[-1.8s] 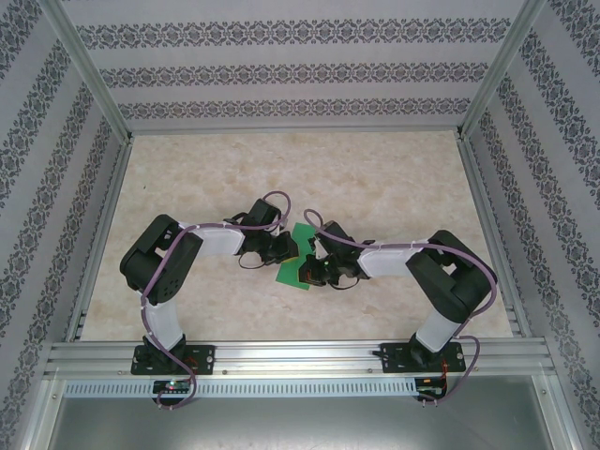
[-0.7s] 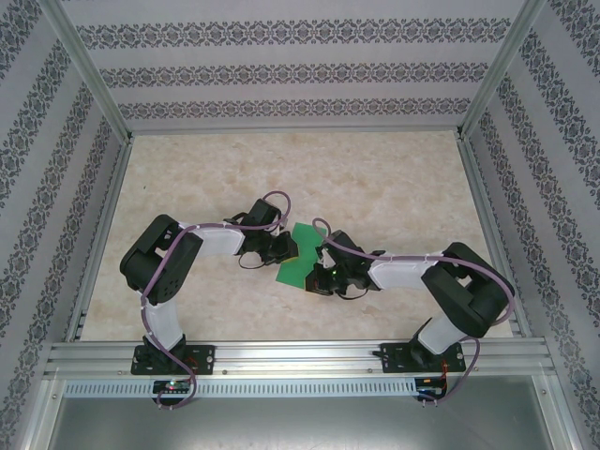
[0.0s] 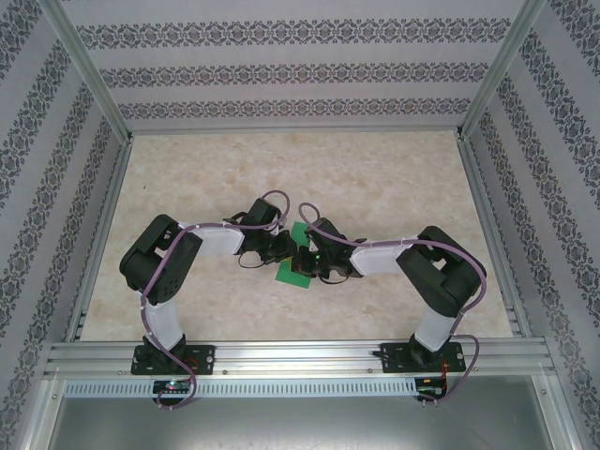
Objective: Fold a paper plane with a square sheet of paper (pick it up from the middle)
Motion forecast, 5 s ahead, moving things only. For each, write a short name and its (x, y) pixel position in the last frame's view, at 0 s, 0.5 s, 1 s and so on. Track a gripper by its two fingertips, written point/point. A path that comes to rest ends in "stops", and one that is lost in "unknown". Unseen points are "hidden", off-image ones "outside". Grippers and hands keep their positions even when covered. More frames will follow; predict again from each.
robot's left gripper: (294, 256)/(296, 255) (294, 256)/(296, 255) (294, 256)/(296, 255) (290, 257)/(293, 255) (288, 255)/(292, 253) (287, 258)/(291, 256) (287, 258)/(291, 256) (287, 258)/(291, 256) (287, 258)/(291, 256) (287, 258)/(290, 256) (281, 249)/(286, 247)
robot's right gripper: (292, 269)/(292, 269) (293, 271)/(293, 271) (308, 290)/(308, 290) (310, 262)/(318, 266) (305, 263)/(315, 268) (305, 263)/(314, 268) (305, 263)/(312, 267) (305, 262)/(312, 267) (300, 258)/(306, 262) stops

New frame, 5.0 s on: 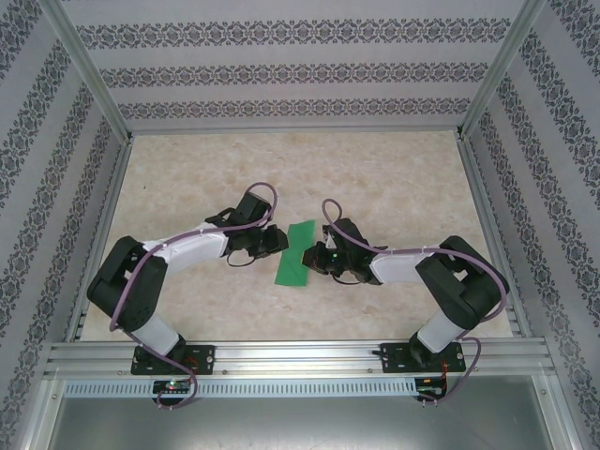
green paper sheet: (295, 253) (318, 219) (347, 248) (311, 256) (296, 258) (296, 257) stops
robot's left gripper: (280, 249)/(286, 247) (262, 238)/(270, 235) (240, 229)/(249, 226) (216, 230)/(225, 226) (253, 243)/(262, 239) (278, 255)/(285, 253) (280, 256)/(286, 254) (279, 255)/(292, 256) (289, 288)/(302, 302) (290, 282)/(300, 294) (292, 278)/(294, 279)
robot's right gripper: (302, 261)/(303, 262) (317, 233)/(317, 233) (348, 250)/(348, 250) (284, 264)/(294, 262) (307, 245)/(322, 249) (303, 251)/(314, 256) (300, 252)/(307, 256) (301, 253)/(303, 254) stops

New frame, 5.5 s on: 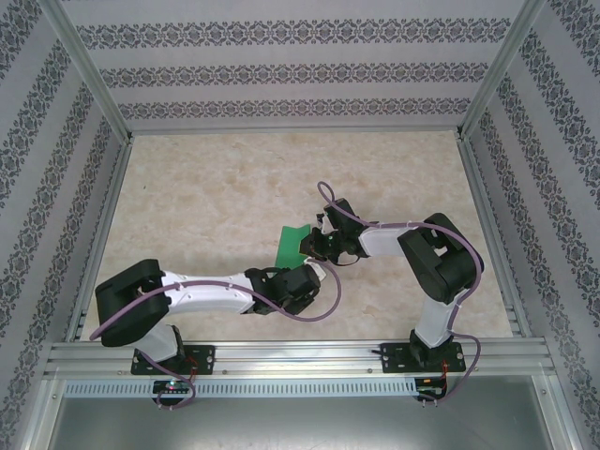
robot's left gripper: (292, 282)/(304, 296) (289, 277)/(297, 286) (293, 274)/(294, 274) (294, 275)/(294, 275) (296, 279)/(296, 279) (290, 274)/(290, 274) (279, 265)/(280, 265) stops
robot's right gripper: (299, 252)/(301, 254) (299, 252)/(301, 254) (299, 254)/(302, 255) (309, 242)/(316, 246) (295, 233)/(297, 234) (300, 247)/(302, 248) stops

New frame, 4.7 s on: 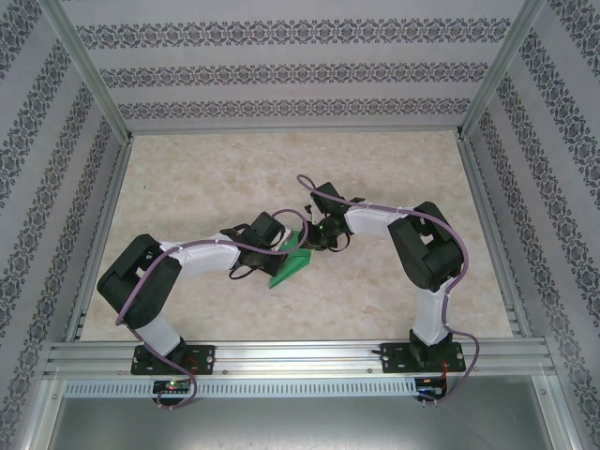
robot's right gripper: (300, 248)/(302, 248) (300, 245)/(304, 246) (300, 252)/(301, 252) (288, 260)/(288, 261) (291, 267)/(292, 268) (297, 256)/(297, 256) (302, 262)/(303, 263) (305, 259)/(306, 259) (305, 247)/(306, 248) (291, 263)/(292, 263) (291, 265)/(292, 266)

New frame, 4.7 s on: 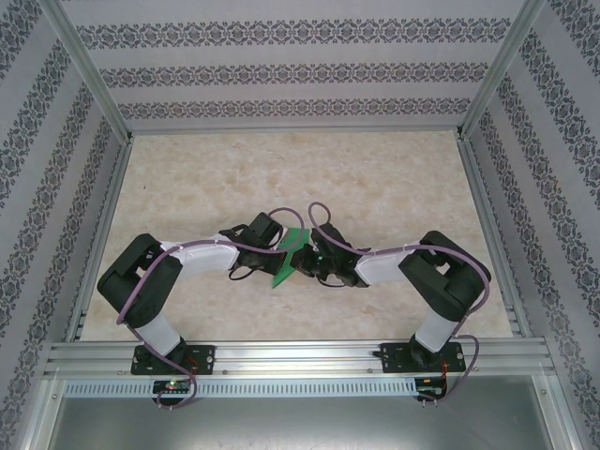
robot's left gripper: (277, 263)/(278, 263) (277, 263)/(278, 263) (277, 263)/(278, 263) (277, 263)/(278, 264) (278, 263)/(278, 263) (278, 262)/(279, 262) (279, 262)/(279, 262) (279, 262)/(279, 262) (279, 262)/(279, 262) (279, 262)/(279, 262) (266, 251)/(275, 254)
robot's right gripper: (291, 263)/(291, 264) (290, 266)/(291, 267) (285, 272)/(286, 272) (282, 274)/(283, 275) (282, 277)/(282, 278) (277, 282)/(278, 282) (273, 282)/(274, 282) (275, 284)/(276, 285) (292, 257)/(293, 257) stops

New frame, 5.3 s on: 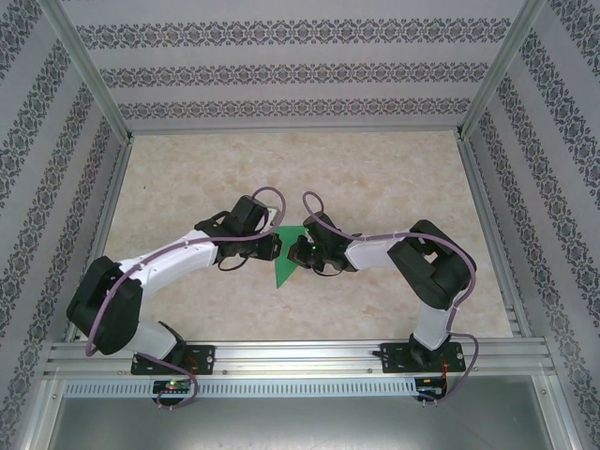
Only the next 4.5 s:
robot's left gripper: (276, 249)/(278, 250) (280, 263)/(280, 263) stops
robot's right gripper: (289, 258)/(290, 258) (289, 258)/(289, 258) (292, 243)/(294, 244) (295, 256)/(296, 256) (299, 252)/(300, 252) (301, 248)/(302, 249) (302, 246)/(303, 246) (290, 264)/(290, 264) (285, 266)/(285, 267) (284, 276)/(284, 276)

